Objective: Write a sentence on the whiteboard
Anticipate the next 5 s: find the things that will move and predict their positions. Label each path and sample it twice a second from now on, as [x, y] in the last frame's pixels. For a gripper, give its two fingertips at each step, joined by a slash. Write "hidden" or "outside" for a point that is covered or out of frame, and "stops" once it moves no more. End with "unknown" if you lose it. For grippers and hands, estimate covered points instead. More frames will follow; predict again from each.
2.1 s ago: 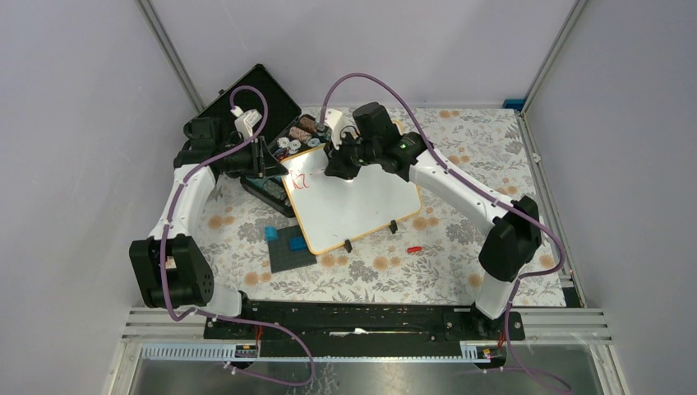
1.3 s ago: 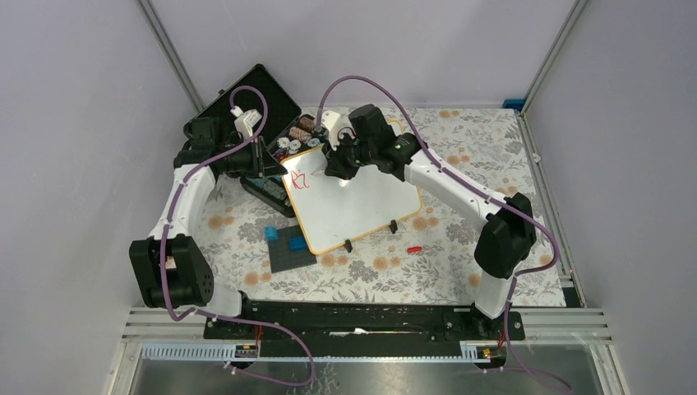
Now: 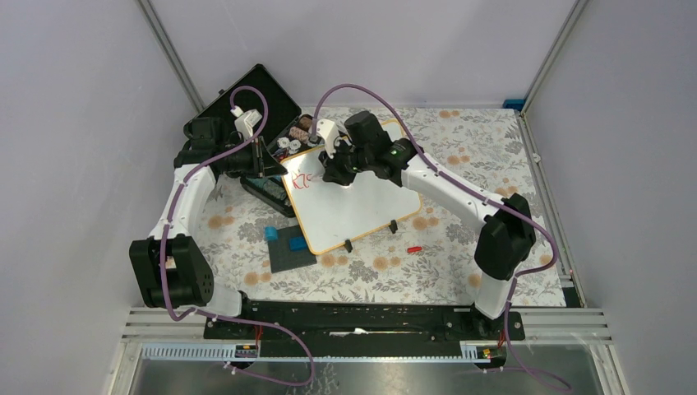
red marker pen: [326, 178] [326, 180] [327, 183] [328, 181] [332, 174] [334, 171] [336, 168] [335, 167] [332, 170] [333, 176] [337, 176]
robot's right gripper: [325, 177]/[326, 175] [331, 179]/[332, 177] [327, 183]/[328, 181] [325, 182]/[326, 180] [331, 174]/[332, 172] [332, 173]/[333, 171] [337, 168]/[338, 166] [335, 166]/[336, 164] [330, 170]/[331, 169] [333, 178]/[334, 177] [338, 175]/[339, 173]

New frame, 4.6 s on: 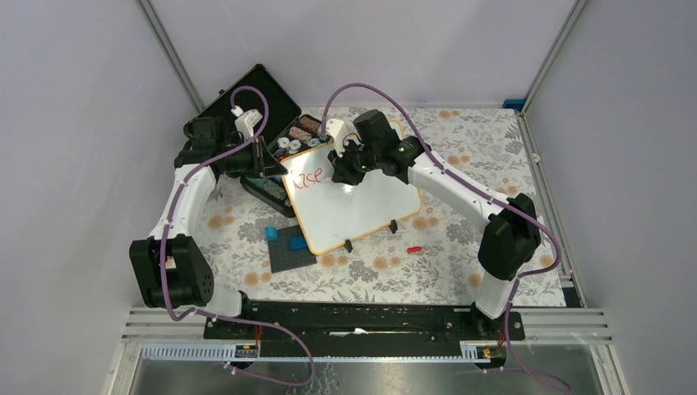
red marker pen: [334, 178] [338, 176] [343, 173] [345, 172] [345, 173] [344, 173] [340, 179] [345, 175] [355, 163] [357, 155] [355, 153]
robot's right gripper: [334, 179]/[335, 177] [339, 174]/[340, 173] [341, 172]/[342, 170] [344, 172]/[345, 170] [344, 172]/[345, 170] [344, 172]/[345, 170] [340, 179]/[341, 177] [338, 181]/[339, 179] [355, 163]/[356, 161] [357, 153]/[358, 151] [354, 153]/[355, 151]

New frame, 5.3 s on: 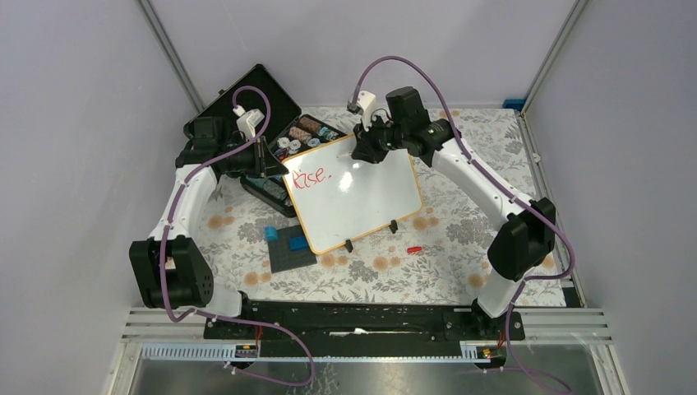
red marker pen: [354, 155] [356, 163] [355, 162] [350, 162] [351, 163] [355, 161] [356, 160] [354, 160] [351, 164] [354, 169] [358, 170]
robot's right gripper: [353, 155]/[354, 154] [355, 164]/[357, 162] [356, 161]/[358, 159] [347, 164]/[348, 163] [349, 163]/[350, 162] [354, 161]/[355, 160] [356, 160]/[357, 159] [354, 159]/[355, 157] [349, 163]/[351, 161] [353, 170]/[354, 168] [359, 170]/[361, 169]

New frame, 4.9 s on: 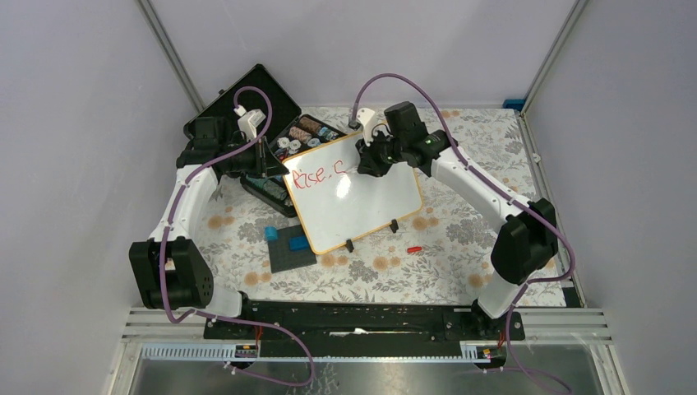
red marker pen: [359, 169] [355, 173] [354, 171] [358, 158] [361, 152] [363, 161] [367, 171] [364, 161] [363, 160] [365, 158] [368, 166]
robot's right gripper: [359, 169]/[360, 168] [354, 175]/[355, 173] [352, 172]/[353, 171] [360, 153]/[361, 151] [359, 149]/[360, 147] [362, 163]/[364, 162] [365, 172]/[366, 170] [362, 160]/[363, 159] [361, 161]/[363, 160] [365, 158]/[366, 156] [367, 166]/[369, 164]

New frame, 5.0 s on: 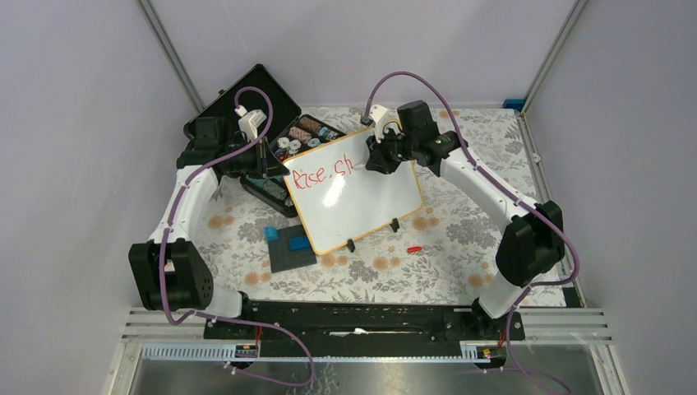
red marker pen: [368, 166] [368, 169] [372, 156] [371, 157] [370, 158] [374, 156] [374, 160] [375, 164] [377, 156] stops
robot's right gripper: [368, 166]/[369, 164] [368, 169]/[369, 168] [371, 156]/[372, 155] [370, 157]/[372, 156] [370, 158]/[371, 157] [374, 156]/[375, 154] [373, 161]/[374, 160] [374, 165]/[376, 164] [376, 156]/[377, 154] [377, 154]/[378, 153] [378, 161]/[379, 160]

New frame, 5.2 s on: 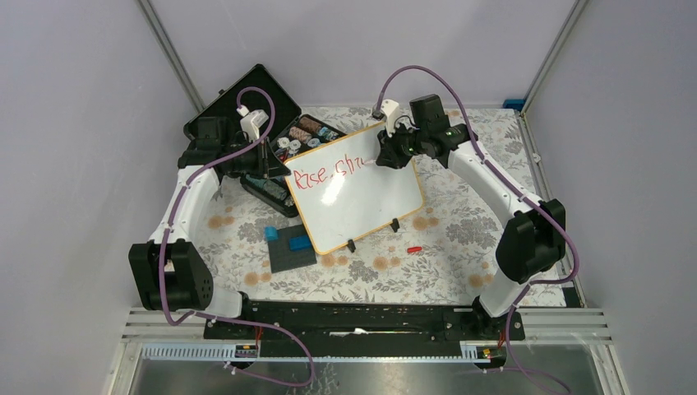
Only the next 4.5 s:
red marker pen: [378, 160] [378, 158] [377, 154] [382, 155] [384, 158] [384, 156] [389, 153] stops
robot's right gripper: [378, 162]/[379, 160] [377, 159]/[379, 157] [377, 154]/[378, 152] [382, 155]/[383, 154] [384, 162]/[385, 161] [384, 156]/[385, 154] [385, 155]/[387, 154] [391, 148]/[392, 146] stops

